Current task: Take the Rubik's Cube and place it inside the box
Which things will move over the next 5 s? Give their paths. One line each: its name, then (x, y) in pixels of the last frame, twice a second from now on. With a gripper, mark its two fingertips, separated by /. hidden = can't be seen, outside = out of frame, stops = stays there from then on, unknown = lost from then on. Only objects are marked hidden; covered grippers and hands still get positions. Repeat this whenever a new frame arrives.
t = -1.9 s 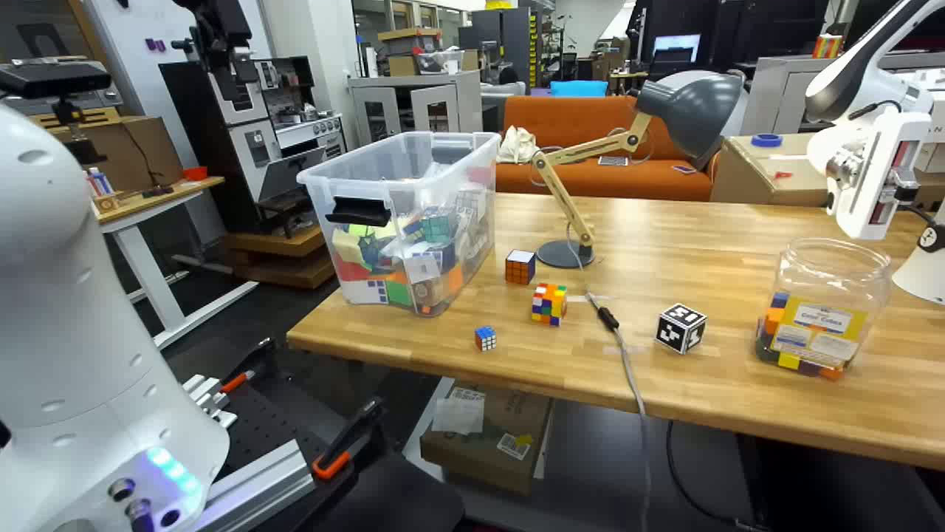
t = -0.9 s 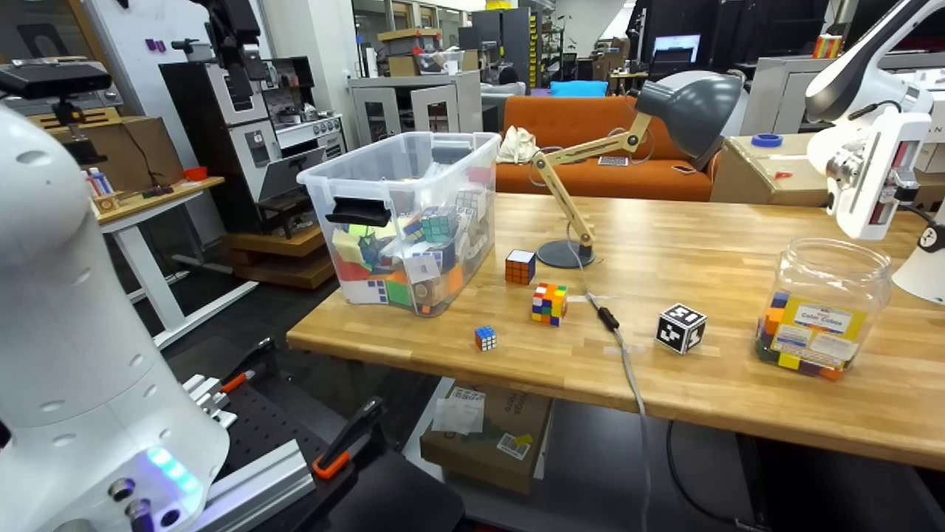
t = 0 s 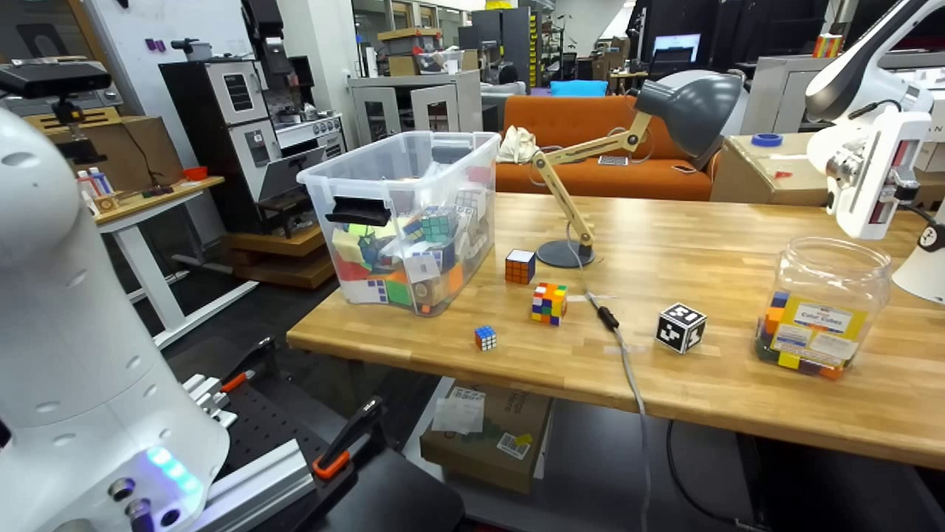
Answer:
gripper: (286, 74)/(279, 87) (315, 67)/(310, 81) (371, 58)/(366, 71) (371, 58)/(366, 71) (421, 66)/(414, 72) (467, 82)/(456, 82) (466, 81)/(456, 80) (493, 123)/(482, 115) (510, 147)/(498, 138) (513, 144)/(500, 135) (531, 218)/(521, 205)

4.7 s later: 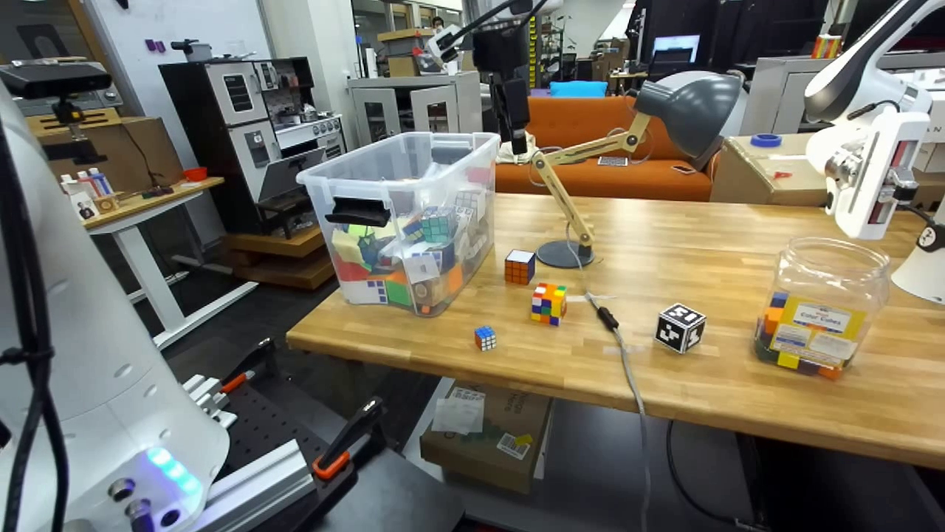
gripper: (522, 152)/(509, 141) (529, 242)/(521, 226) (531, 242)/(523, 227) (529, 248)/(521, 231) (541, 272)/(533, 254) (547, 286)/(542, 269) (551, 290)/(548, 272) (544, 305)/(547, 284) (536, 315)/(539, 295) (539, 321)/(541, 301) (547, 314)/(548, 295)

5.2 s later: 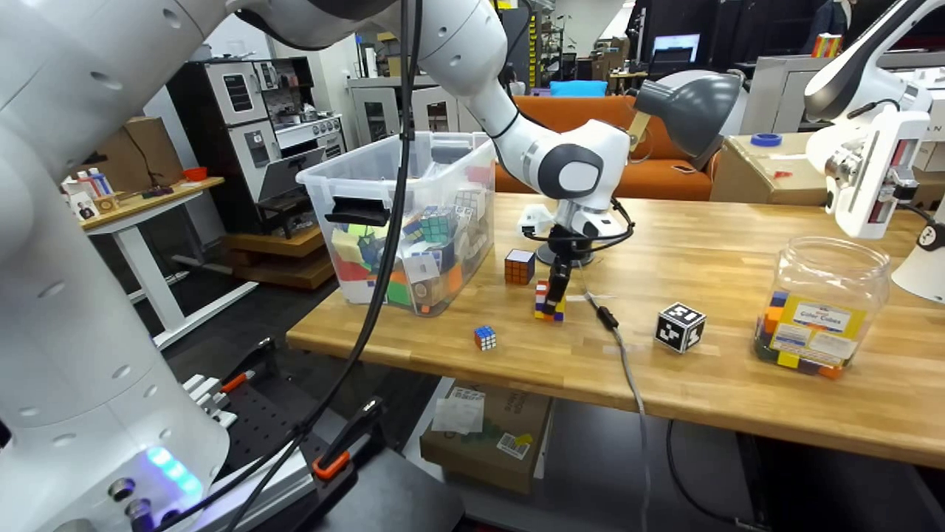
scrambled multicolored Rubik's cube: (551, 301) (558, 282) (562, 244) (538, 184) (479, 136) (414, 134) (391, 164) (395, 191) (404, 212) (408, 227) (406, 234)
gripper: (548, 314)/(549, 299) (554, 298)/(554, 284) (563, 259)/(560, 244) (546, 190)/(540, 176) (487, 147)/(475, 135) (420, 133)/(401, 125) (398, 187)/(377, 178) (407, 198)/(386, 189) (417, 217)/(394, 205) (424, 218)/(395, 202) (423, 211)/(394, 196)

